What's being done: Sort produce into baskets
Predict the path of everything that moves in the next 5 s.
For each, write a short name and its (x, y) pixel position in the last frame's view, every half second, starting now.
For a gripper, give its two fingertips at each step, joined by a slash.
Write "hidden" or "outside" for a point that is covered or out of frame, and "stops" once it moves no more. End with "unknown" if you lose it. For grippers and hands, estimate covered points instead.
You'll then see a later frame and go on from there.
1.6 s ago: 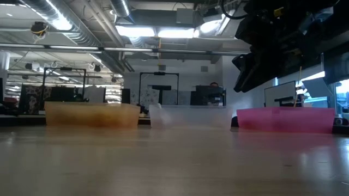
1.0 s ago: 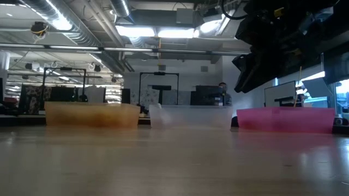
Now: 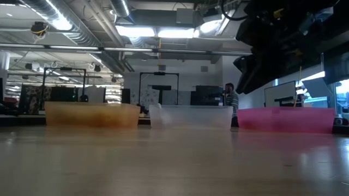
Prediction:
yellow-brown potato: hidden hidden (67, 49) (84, 49) (109, 55) (116, 86) (114, 103) (111, 110) (107, 117) (102, 117) (100, 117)
robot's left gripper: outside outside (34, 62)/(39, 61) (108, 47)/(114, 52) (107, 58)/(113, 61) (117, 89)/(125, 88) (113, 105)/(121, 106) (111, 106)/(122, 109) (119, 98)/(129, 100) (129, 87)/(140, 84) (136, 81)/(146, 75)
robot's right gripper: (244, 92)/(238, 93) (258, 89)/(252, 91) (262, 88)/(255, 90) (266, 96)/(261, 98) (259, 97)/(256, 97) (247, 93)/(246, 91) (241, 89)/(241, 88) (239, 87)/(239, 87) (245, 80)/(245, 81) (287, 81)/(284, 84) outside/(343, 87)

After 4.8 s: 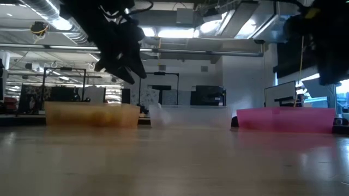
robot's left gripper: (134, 83)/(145, 78) (136, 80)/(146, 74) (136, 80)/(146, 74) (136, 80)/(146, 74) (136, 80)/(146, 74) (136, 80)/(146, 74) (138, 78)/(147, 73) (141, 76)/(150, 70) stops
robot's right gripper: (332, 83)/(324, 85) outside outside outside outside outside outside outside outside outside outside

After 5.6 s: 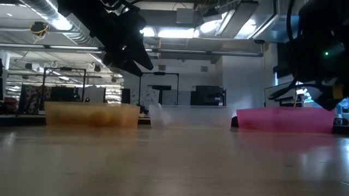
round beige vegetable: hidden hidden (321, 102) (276, 98) (250, 99) (224, 100) (221, 107) (191, 121) stops
robot's right gripper: outside outside (327, 107)/(321, 104) (266, 101)/(264, 97) (234, 96)/(234, 93) (224, 105)/(226, 104) (223, 109)/(226, 107) (227, 100)/(230, 98) (275, 76)/(269, 79) (333, 78)/(320, 80) outside

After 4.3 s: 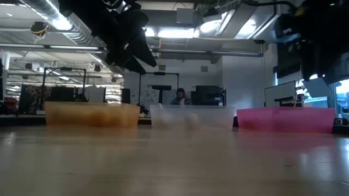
small pale vegetable: hidden hidden hidden hidden hidden hidden hidden hidden (258, 70) (235, 71) (219, 92)
robot's left gripper: (145, 73)/(155, 65) (145, 73)/(155, 65) (145, 73)/(155, 66) (145, 71)/(154, 62) (142, 66)/(153, 53) (145, 62)/(156, 49) (146, 62)/(156, 49) (146, 62)/(156, 49) (145, 61)/(156, 50) (145, 60)/(155, 51) (153, 61)/(157, 56)
robot's right gripper: (317, 76)/(306, 80) outside/(339, 80) outside outside outside outside outside outside (271, 68)/(270, 69) (232, 64)/(233, 64) (217, 90)/(220, 90)

